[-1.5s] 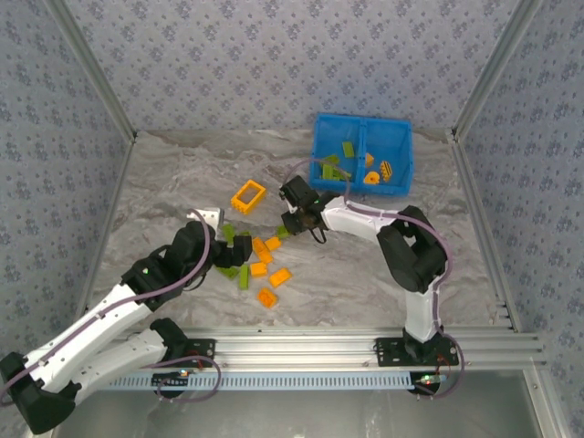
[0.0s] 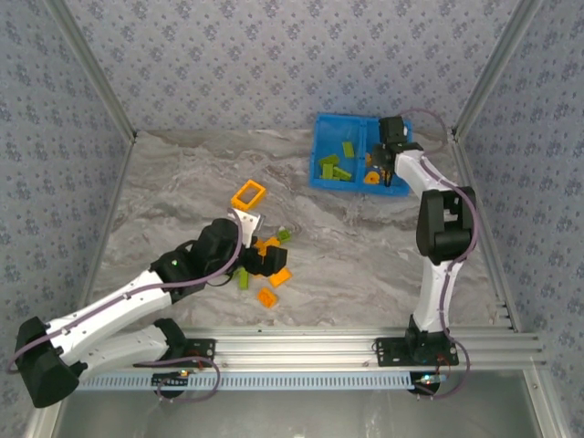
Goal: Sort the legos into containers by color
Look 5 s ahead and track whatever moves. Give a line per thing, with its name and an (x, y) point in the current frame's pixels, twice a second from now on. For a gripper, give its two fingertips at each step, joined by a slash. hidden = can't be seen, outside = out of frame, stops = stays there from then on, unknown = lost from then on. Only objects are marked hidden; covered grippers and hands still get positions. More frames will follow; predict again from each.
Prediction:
robot's left gripper: (257, 240)/(285, 251) (261, 230)/(291, 243) (273, 225)/(298, 244) (274, 231)/(291, 243) (282, 233)/(289, 238) (322, 141)/(331, 145) (332, 142)/(340, 146) (331, 141)/(348, 149) (303, 121)/(329, 130) (202, 202)/(237, 211) (190, 218)/(226, 227)
robot's right gripper: (382, 159)/(388, 160) (380, 170)/(393, 174) (363, 210)/(397, 215) (364, 224)/(397, 230) (355, 217)/(388, 222) (367, 212)/(400, 220) (372, 222)/(404, 232) (369, 221)/(402, 231) (333, 215)/(365, 216) (257, 190)/(286, 190) (257, 195)/(269, 196)

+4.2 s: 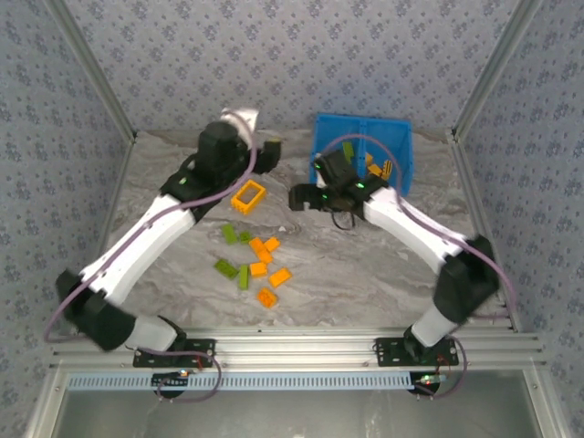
orange rectangular lego frame: (248, 196) (254, 199) (259, 202) (285, 187) (360, 171) (391, 168) hidden hidden hidden (391, 171) hidden
robot's left gripper: (246, 135)/(276, 142) (186, 212)/(223, 221) (200, 217)/(234, 229) (213, 214)/(244, 232) (222, 218)/(249, 241) (220, 219)/(248, 242) (211, 220)/(244, 230) (209, 234)/(231, 227) (220, 233)/(235, 228) (225, 236)/(233, 233) (271, 166)/(279, 166)
robot's right gripper: (295, 200)/(325, 200) (249, 192)/(277, 192) (263, 198)/(265, 198) (298, 182)/(299, 182) (400, 160)/(401, 160) (395, 148)/(402, 150) (388, 159)/(400, 162) (337, 186)/(362, 189) (326, 197)/(354, 199) (324, 201)/(352, 201) (335, 191)/(367, 192)

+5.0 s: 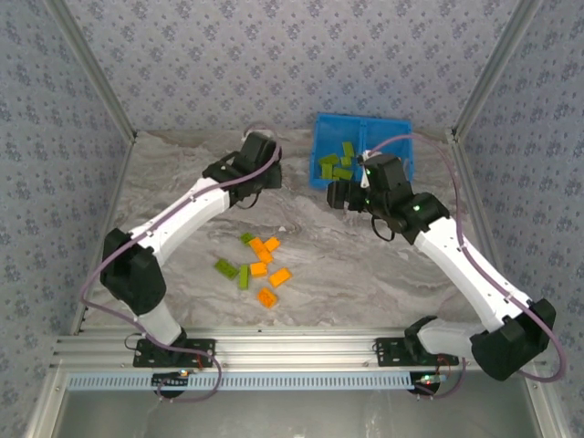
orange brick: (257, 245) (257, 245) (257, 245) (257, 245) (257, 245) hidden hidden hidden hidden hidden (375, 155)
square orange brick: (272, 244) (272, 244) (272, 244) (272, 244) (272, 244) (277, 245) (290, 248) (302, 253) stops
robot's left gripper: (265, 173)/(273, 173) (325, 147)/(332, 149) (338, 155)/(346, 157) (341, 138)/(360, 143) (253, 139)/(280, 142) (186, 216)/(217, 216) (180, 222)/(218, 221) (182, 221)/(219, 219) (228, 214)/(260, 222) (258, 223)/(284, 240) (226, 224)/(259, 228)
robot's right gripper: (333, 191)/(365, 192) (347, 201)/(382, 203) (348, 205)/(383, 207) (347, 205)/(382, 207) (298, 227)/(328, 217) (257, 246)/(269, 236) (256, 252)/(268, 242) (260, 246)/(265, 242) (332, 178)/(340, 177) (379, 165)/(386, 166) (377, 161)/(389, 164)

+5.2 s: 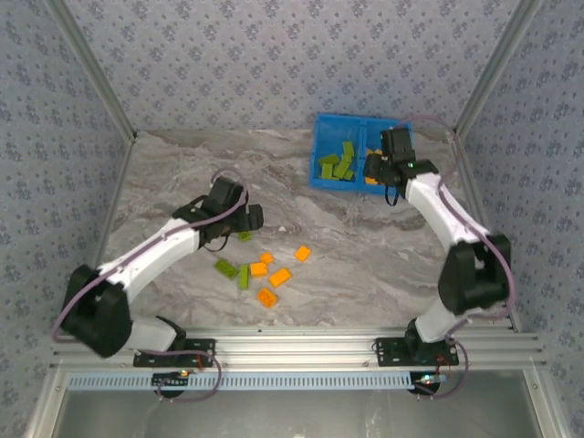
small green brick: (244, 235) (244, 235) hidden hidden hidden hidden hidden (348, 171) stops
robot's left gripper: (225, 220)/(255, 216) (234, 229)/(259, 221) (236, 240)/(251, 235) (239, 239)/(246, 237) (290, 165)/(297, 165) (329, 156)/(335, 157) (334, 155)/(348, 158) (313, 147)/(335, 153) (244, 184)/(276, 194) (229, 212)/(261, 219) (228, 212)/(260, 218)
robot's right gripper: (371, 166)/(388, 171) (338, 189)/(370, 191) (333, 195)/(365, 196) (332, 197)/(364, 198) (335, 194)/(368, 196) (339, 196)/(372, 199) (339, 196)/(372, 199) (330, 212)/(363, 208) (298, 268)/(323, 251) (296, 262)/(314, 250) (301, 256)/(311, 250)

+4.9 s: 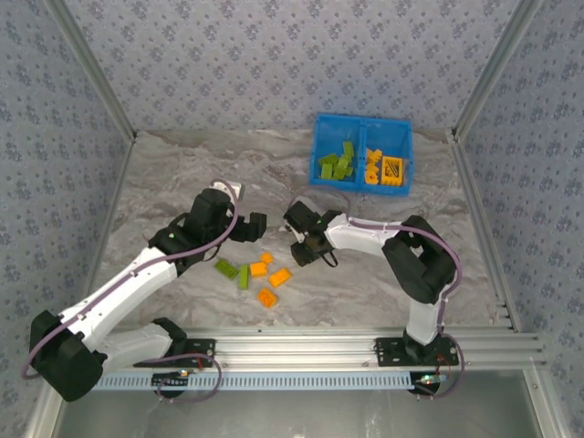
robot's left gripper: (228, 212)/(260, 217) (231, 211)/(262, 217) (238, 215)/(266, 225) (227, 217)/(258, 223) (220, 234)/(253, 235) (199, 272)/(225, 258) (221, 271)/(232, 263) (238, 226)/(243, 223) (306, 148)/(313, 148) (336, 133)/(343, 136) (332, 130)/(349, 139)
robot's right gripper: (301, 257)/(312, 251) (330, 199)/(342, 197) (382, 140)/(392, 144) (375, 143)/(393, 149) (354, 156)/(379, 162) (326, 189)/(354, 188) (321, 195)/(350, 193) (329, 187)/(359, 186) (366, 186)/(402, 192) (380, 188)/(416, 197) (381, 192)/(417, 201)

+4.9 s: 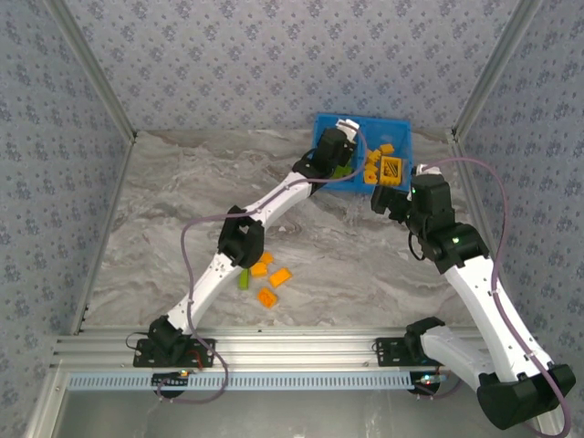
robot's left gripper: (332, 132)/(348, 140) (328, 115)/(350, 124) (252, 147)/(287, 161) (186, 214)/(223, 218) (173, 222)/(210, 223) (175, 224)/(212, 225) (199, 220)/(232, 225) (215, 221)/(244, 228) (206, 243)/(238, 243) (225, 262)/(255, 260) (233, 276)/(250, 274)
robot's right gripper: (382, 192)/(417, 200) (370, 202)/(404, 206) (295, 247)/(324, 234) (250, 270)/(278, 256) (252, 273)/(269, 263) (256, 272)/(268, 266) (290, 213)/(304, 209) (378, 157)/(391, 161) (376, 159)/(392, 164) (370, 157)/(393, 164) (348, 170)/(380, 175)

